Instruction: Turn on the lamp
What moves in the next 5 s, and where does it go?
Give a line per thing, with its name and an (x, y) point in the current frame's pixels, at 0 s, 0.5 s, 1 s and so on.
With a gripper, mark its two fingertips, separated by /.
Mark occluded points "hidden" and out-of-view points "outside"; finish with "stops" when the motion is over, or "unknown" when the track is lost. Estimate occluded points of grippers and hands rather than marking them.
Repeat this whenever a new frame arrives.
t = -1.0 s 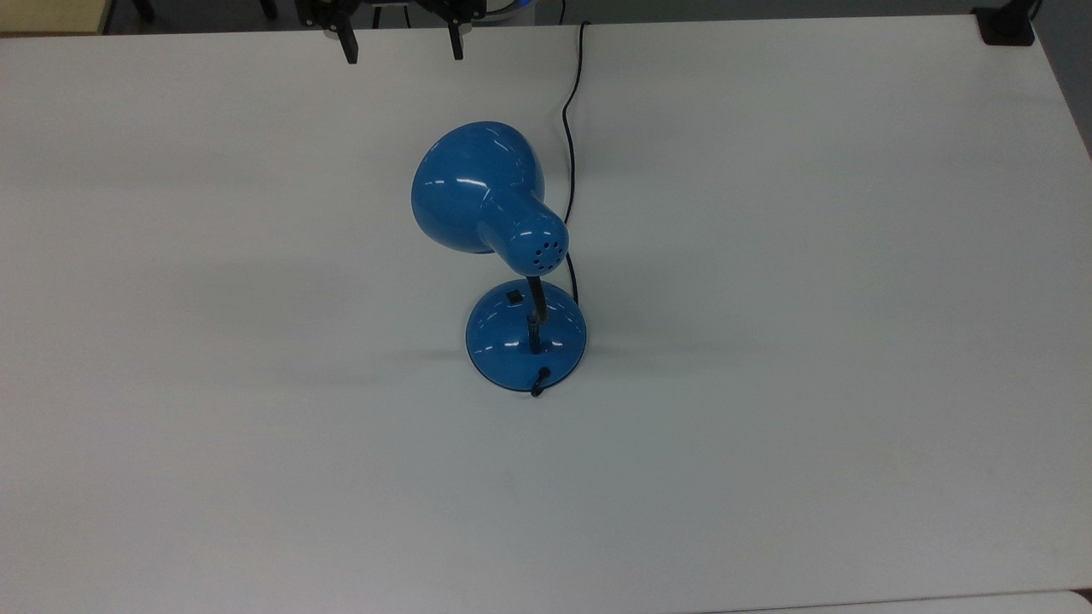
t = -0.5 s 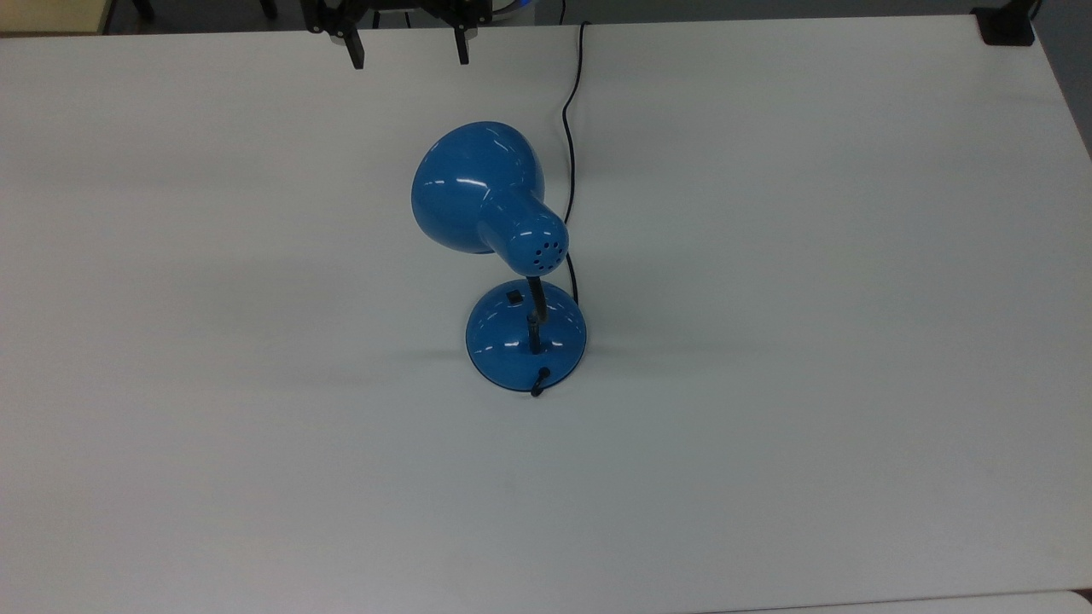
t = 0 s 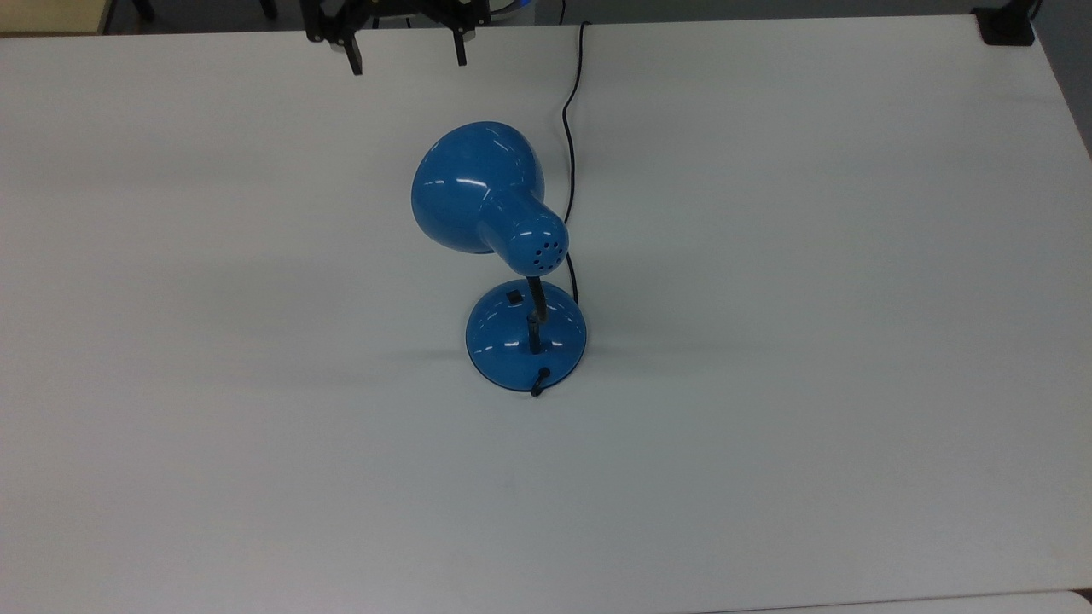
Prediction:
gripper: (363, 67)/(456, 58) (381, 126)/(463, 106) (439, 180)/(467, 177) (491, 253)/(492, 253) (516, 279)/(516, 279) (525, 291)/(526, 291) (529, 296)/(530, 296) stops

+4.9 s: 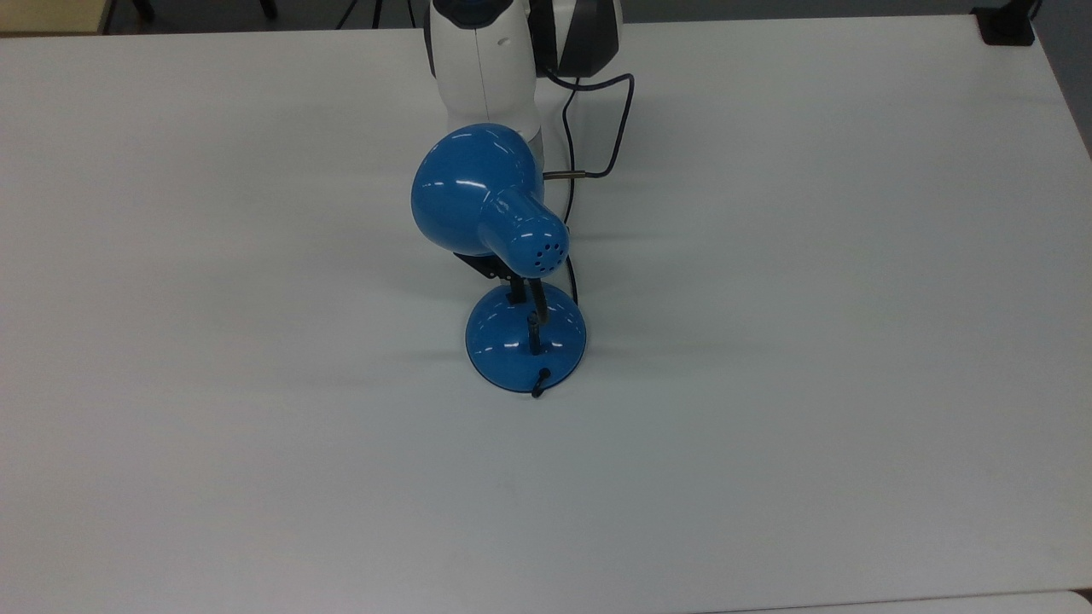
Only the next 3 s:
gripper: (524, 301)/(525, 301) (522, 308)/(523, 308) (521, 316)/(521, 316) (515, 318)/(517, 318) (472, 249)/(509, 246) (402, 149)/(479, 148) (334, 73)/(422, 78)

